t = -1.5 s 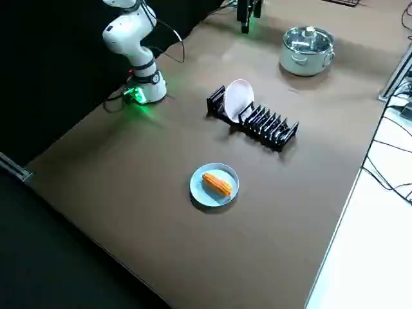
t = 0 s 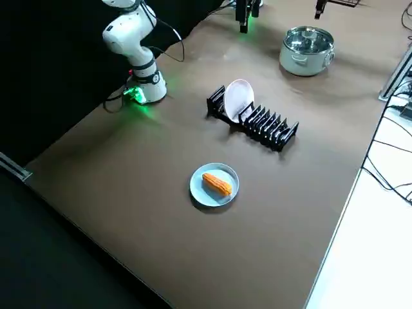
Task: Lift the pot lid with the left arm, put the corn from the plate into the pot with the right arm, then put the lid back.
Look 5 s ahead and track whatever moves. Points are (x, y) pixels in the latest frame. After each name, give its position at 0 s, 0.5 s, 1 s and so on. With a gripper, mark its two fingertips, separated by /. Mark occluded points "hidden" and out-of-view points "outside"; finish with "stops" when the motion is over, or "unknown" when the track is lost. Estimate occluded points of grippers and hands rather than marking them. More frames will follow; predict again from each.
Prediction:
glass pot lid: (308, 39) (308, 39) (308, 39) (308, 39) (310, 38) (321, 27) hidden hidden hidden hidden hidden
left gripper: (244, 32)/(255, 17) (245, 33)/(256, 17) (245, 34)/(256, 18) (245, 34)/(256, 19) (241, 35)/(252, 19) (237, 36)/(247, 20) (226, 75)/(236, 59) (214, 124)/(225, 109) (207, 162)/(218, 146) (207, 181)/(219, 167) (211, 190)/(219, 179)
right gripper: (317, 19)/(322, 10) (312, 25)/(318, 16) (308, 31)/(313, 23) (305, 35)/(310, 28) (307, 33)/(310, 28) (318, 22)/(322, 16) outside outside outside outside outside

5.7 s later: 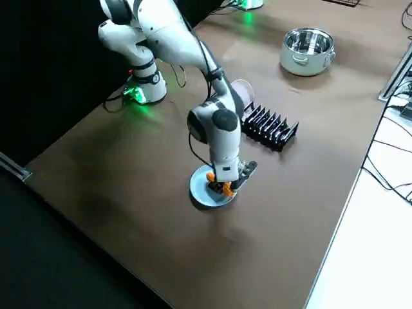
glass pot lid: hidden hidden hidden hidden hidden hidden (341, 0) (341, 0) (341, 0) (338, 7) (333, 17)
orange corn cob: (221, 184) (252, 130) (276, 82) (290, 51) (307, 35) (305, 40) (304, 46) (303, 48) stops
left gripper: (217, 191)/(223, 182) (250, 137)/(255, 127) (275, 89)/(280, 79) (289, 57)/(294, 47) (305, 40)/(310, 32) (303, 45)/(307, 37) (302, 50)/(306, 42) (302, 52)/(308, 42) (303, 51)/(311, 39) (301, 47)/(311, 34) (299, 41)/(311, 30)

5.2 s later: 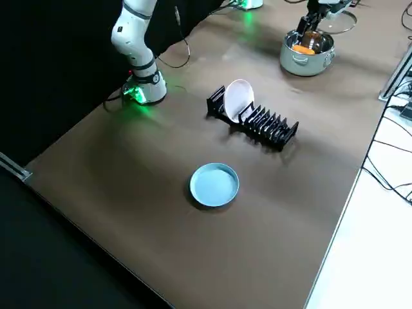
glass pot lid: (332, 21) (318, 32) (312, 37) stops
left gripper: (298, 39)/(311, 28) (285, 48)/(300, 35) (267, 43)/(282, 30) (247, 32)/(261, 18) (247, 26)/(261, 12) (251, 22)/(265, 8) (255, 18)/(270, 4) (254, 22)/(269, 7) (251, 25)/(267, 9) (247, 26)/(263, 11) (243, 27)/(259, 13)
right gripper: (328, 16)/(332, 11) (314, 27)/(318, 22) (309, 33)/(312, 27) (307, 36)/(311, 30) (307, 36)/(310, 30) (307, 36)/(311, 29) (306, 36)/(311, 28) (324, 18)/(329, 8) outside outside outside

